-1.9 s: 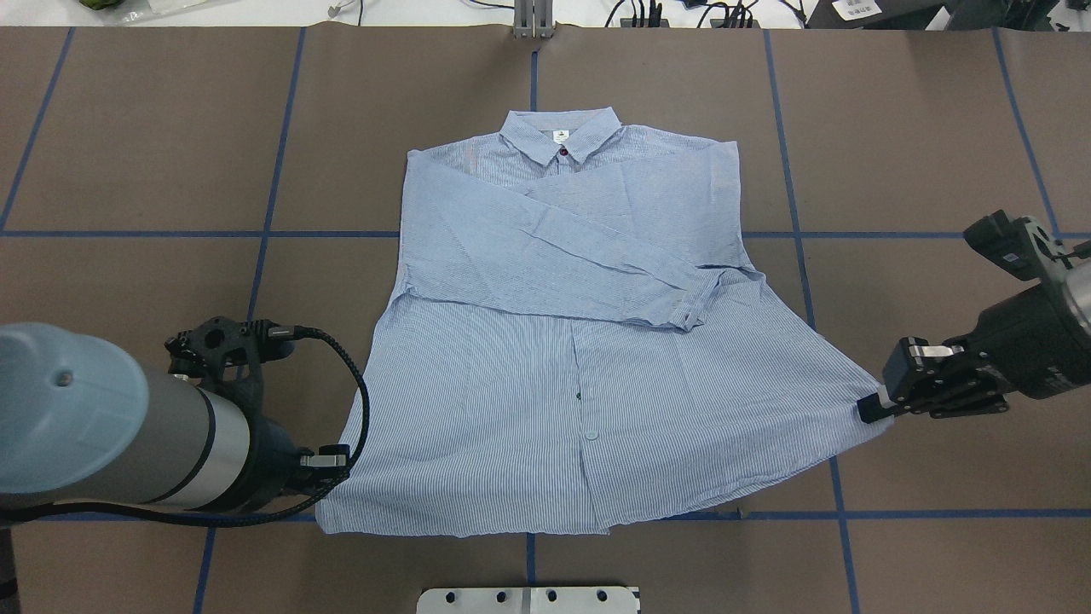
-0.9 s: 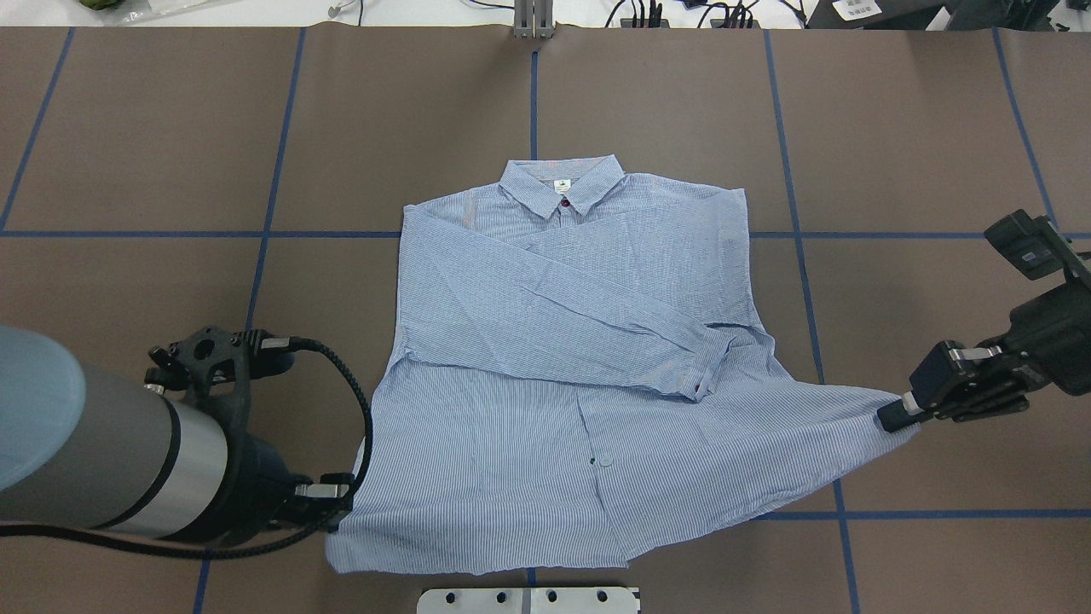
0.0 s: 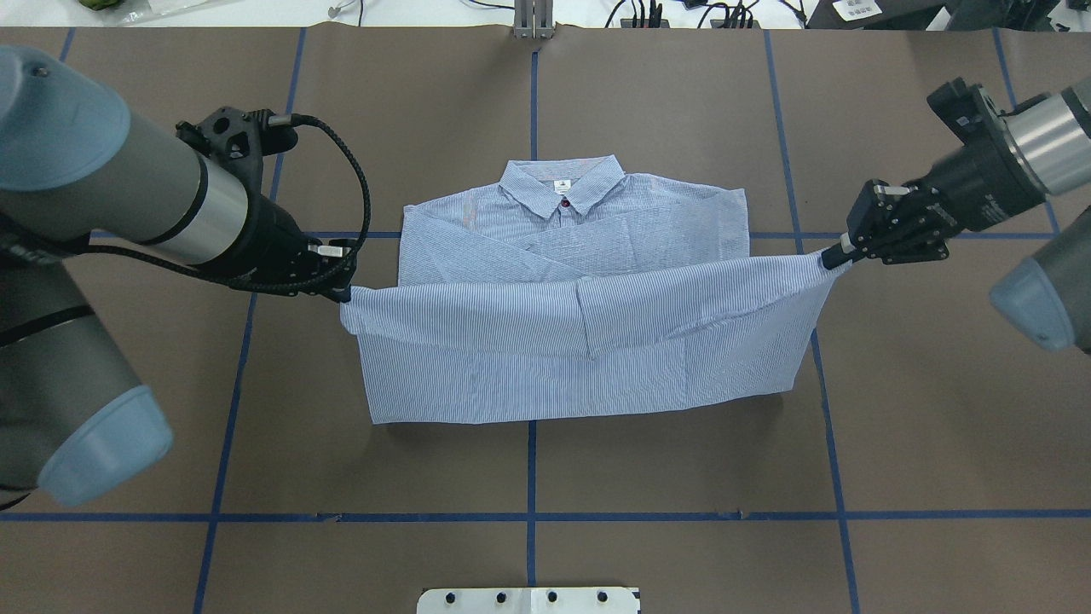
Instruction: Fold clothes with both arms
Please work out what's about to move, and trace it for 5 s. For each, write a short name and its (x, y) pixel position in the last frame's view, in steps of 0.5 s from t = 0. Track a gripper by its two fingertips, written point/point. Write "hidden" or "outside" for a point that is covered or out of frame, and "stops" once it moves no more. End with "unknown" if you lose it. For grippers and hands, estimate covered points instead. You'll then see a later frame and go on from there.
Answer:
robot's left gripper: (344, 296)/(344, 296) (360, 230)/(360, 230) (372, 207)/(372, 207) (370, 210)/(370, 210) (380, 204)/(381, 204) (378, 202)/(386, 200) (340, 187)/(391, 175) stops
robot's right gripper: (825, 267)/(826, 267) (782, 196)/(783, 196) (758, 174)/(758, 174) (756, 196)/(756, 196) (755, 199)/(756, 199) (748, 185)/(771, 200) (747, 190)/(796, 221) (741, 298)/(792, 320) (747, 339)/(798, 357) (742, 342)/(786, 357) (757, 350)/(765, 353)

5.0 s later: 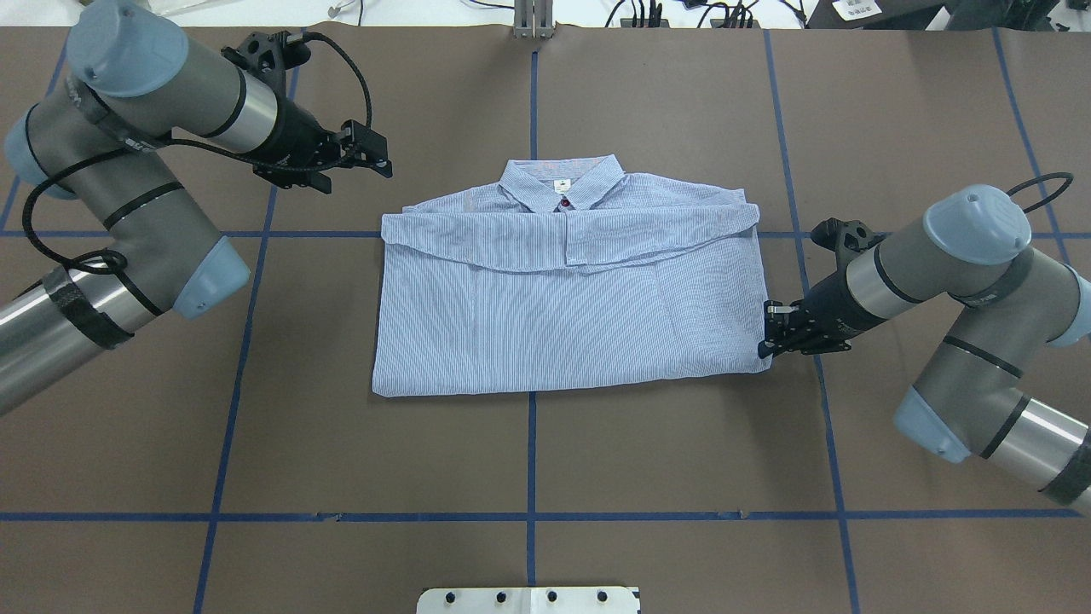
light blue striped shirt: (573, 287) (590, 300) (618, 334) (641, 372) (664, 411) (672, 423) (672, 423) (672, 423) (672, 423) (661, 417) (634, 403)
robot's left gripper: (333, 186)/(389, 172) (329, 177)/(384, 163) (324, 170)/(380, 155) (324, 171)/(379, 156) (329, 200)/(385, 186) (398, 337)/(454, 312) (430, 419)/(486, 392) (428, 421)/(479, 396) (432, 412)/(472, 392) (445, 405)/(463, 395) (444, 354)/(445, 353)
robot's right gripper: (758, 351)/(765, 353) (776, 374)/(777, 374) (811, 476)/(811, 476) (814, 607)/(816, 607) (754, 540)/(799, 543) (771, 377)/(824, 395) (776, 330)/(828, 351) (776, 326)/(828, 348) (779, 325)/(831, 347) (782, 322)/(834, 344) (787, 315)/(839, 338)

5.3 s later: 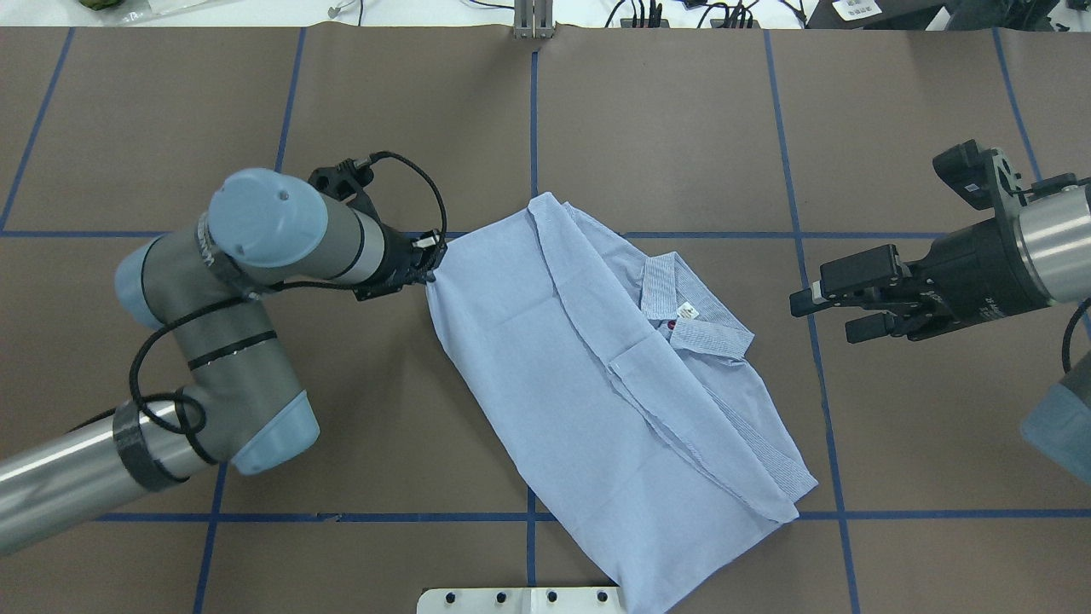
light blue striped shirt: (617, 394) (574, 343) (568, 304) stops
robot's left gripper: (430, 278)/(431, 277) (435, 182)/(436, 181) (477, 125)/(478, 124) (486, 114)/(488, 113) (464, 121)/(504, 97) (390, 156)/(440, 130) (322, 190)/(374, 170) (312, 198)/(364, 178) stops
robot's right gripper: (791, 308)/(843, 332) (796, 297)/(847, 322) (804, 287)/(855, 314) (804, 284)/(855, 311) (789, 265)/(842, 294) (721, 235)/(786, 262) (628, 245)/(700, 255) (556, 266)/(622, 264) (540, 291)/(600, 281) (554, 300)/(612, 286) (570, 300)/(628, 283)

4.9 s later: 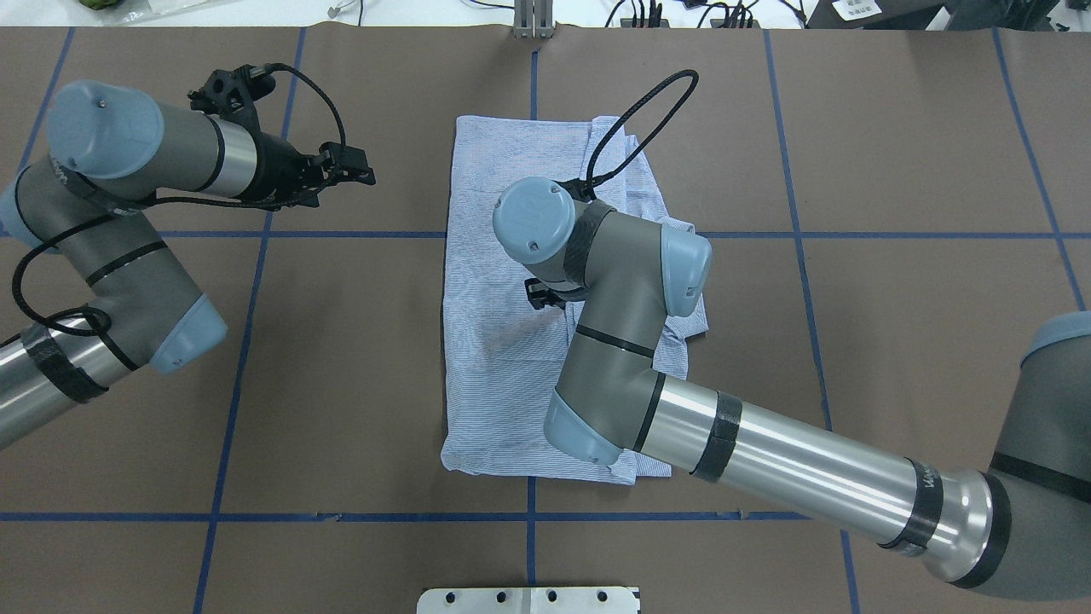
robot's left gripper: (320, 199)/(372, 179) (323, 199)/(374, 179) (330, 195)/(382, 175) (337, 191)/(389, 170) (348, 219)/(400, 197) (384, 327)/(438, 300) (416, 414)/(471, 386) (429, 450)/(481, 425) (436, 464)/(484, 442) (441, 469)/(483, 451) (445, 469)/(481, 453)
robot's right gripper: (565, 301)/(623, 285) (593, 290)/(650, 271) (669, 285)/(727, 261) (729, 279)/(788, 252) (700, 280)/(764, 255) (685, 296)/(756, 279) (668, 317)/(740, 305) (662, 324)/(735, 312) stops

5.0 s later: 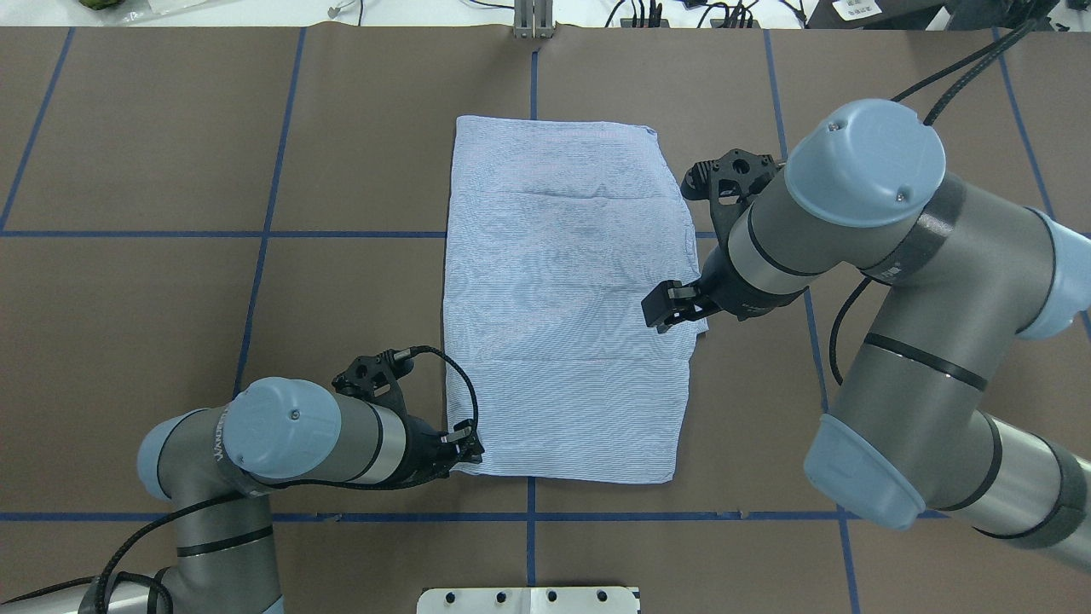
robot's left gripper: (446, 469)/(480, 453) (453, 466)/(475, 456) (463, 460)/(466, 459) (465, 457)/(467, 456) (474, 455)/(475, 455) stops
robot's right gripper: (661, 325)/(734, 313) (661, 326)/(733, 314) (661, 326)/(733, 315) (637, 345)/(712, 346) (615, 390)/(688, 408) (612, 427)/(678, 457) (620, 434)/(683, 463) stops

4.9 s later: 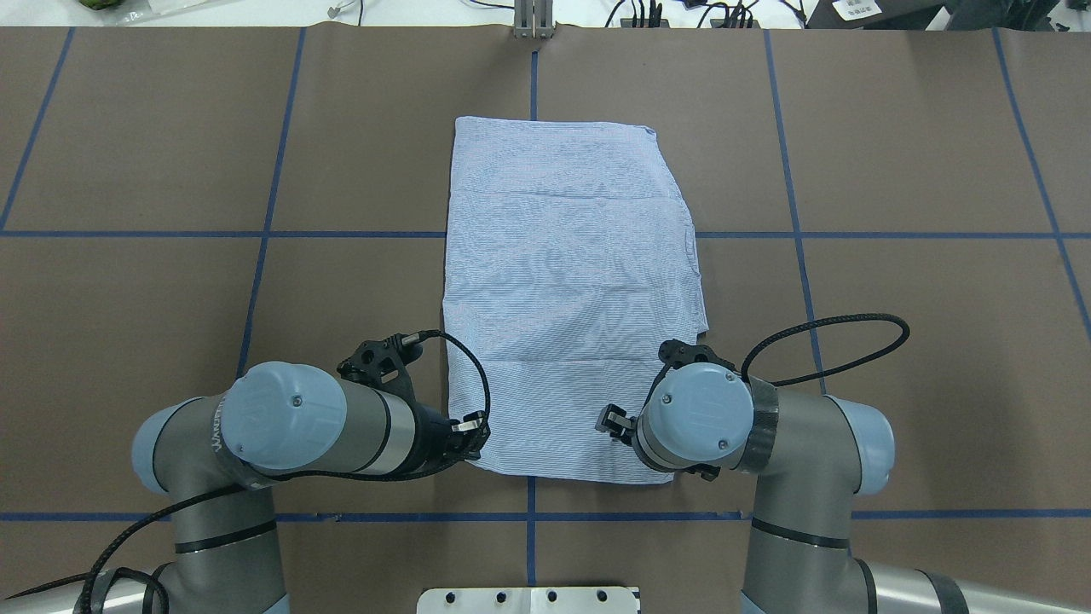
light blue striped shirt: (566, 302) (566, 302) (569, 302) (567, 303) (564, 316) (555, 363) (543, 410) (530, 430) (529, 405) (530, 385) (531, 365)
robot's left gripper: (474, 451)/(476, 451) (474, 451)/(475, 451) (474, 451)/(475, 451) (477, 450)/(478, 450) (475, 453)/(476, 453) (454, 477)/(455, 476) (411, 554)/(413, 553) (411, 586)/(412, 585) (407, 511)/(408, 511) (392, 390)/(394, 390) (403, 326)/(404, 325)
robot's right gripper: (619, 435)/(680, 462) (622, 438)/(676, 463) (639, 443)/(651, 448) (637, 437)/(639, 439) (628, 442)/(631, 444) (620, 480)/(624, 482) (627, 523)/(631, 524) (629, 531)/(633, 533) (628, 453)/(632, 455) (618, 371)/(621, 372) (594, 296)/(597, 298)

